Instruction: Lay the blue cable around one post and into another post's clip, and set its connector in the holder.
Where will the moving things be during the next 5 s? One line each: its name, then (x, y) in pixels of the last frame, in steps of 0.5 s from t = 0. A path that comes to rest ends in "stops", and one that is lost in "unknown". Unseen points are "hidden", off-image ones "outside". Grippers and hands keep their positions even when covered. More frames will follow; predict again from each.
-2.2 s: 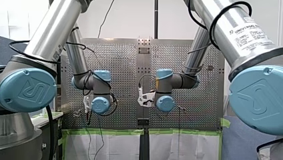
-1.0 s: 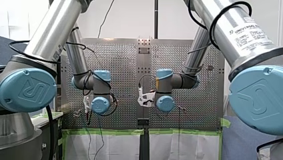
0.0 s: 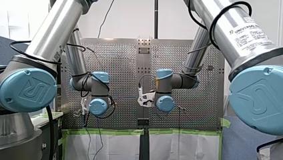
blue cable: (99, 126) (95, 127) (96, 128) (99, 125) (100, 120) (103, 116) (103, 112) (98, 108) (91, 104) (84, 98) (77, 91)
robot's left gripper: (109, 100) (109, 100) (111, 100) (111, 99) (109, 93) (109, 86) (107, 83) (100, 80) (95, 69) (87, 62) (82, 46)
robot's right gripper: (153, 95) (144, 104) (146, 116) (149, 106) (153, 93) (156, 79) (154, 61) (151, 57) (146, 56) (143, 54) (137, 48)

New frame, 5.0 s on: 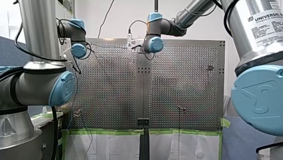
blue cable: (77, 91) (80, 88) (79, 84) (74, 83) (74, 86) (76, 88) (77, 90) (79, 91) (81, 92) stops
robot's left gripper: (82, 46) (83, 39) (81, 34) (78, 30) (76, 38) (77, 46) (79, 49) (81, 51) (82, 54) (83, 54) (83, 56)
robot's right gripper: (137, 48) (133, 49) (133, 44) (128, 48) (129, 39) (128, 41) (128, 44) (130, 48) (135, 55) (135, 57) (138, 62)

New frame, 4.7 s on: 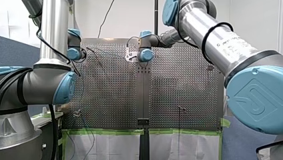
blue cable: (83, 92) (82, 94) (81, 95) (80, 94) (81, 93) (85, 91) (92, 88) (100, 86) (107, 86) (109, 86) (110, 86)
robot's left gripper: (83, 54) (85, 61) (86, 64) stops
robot's right gripper: (136, 59) (141, 65) (145, 69) (152, 75) (157, 81) (161, 96) (166, 117) (177, 134) (191, 154) (199, 152) (201, 133)

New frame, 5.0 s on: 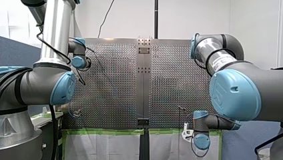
robot's left gripper: (88, 64) (88, 64) (88, 64) (89, 64) (89, 64) (89, 64) (89, 64) (90, 65) (90, 70) (90, 68) (92, 68)
robot's right gripper: (200, 134) (202, 119) (204, 105) (202, 93) (199, 102) (199, 107) (200, 111) (202, 113) stops

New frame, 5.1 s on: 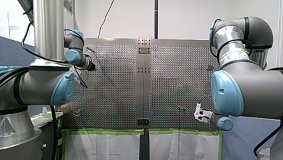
robot's left gripper: (93, 67) (90, 50) (85, 32) (81, 26) (82, 32) (87, 37) (90, 41) (85, 44) (81, 43) stops

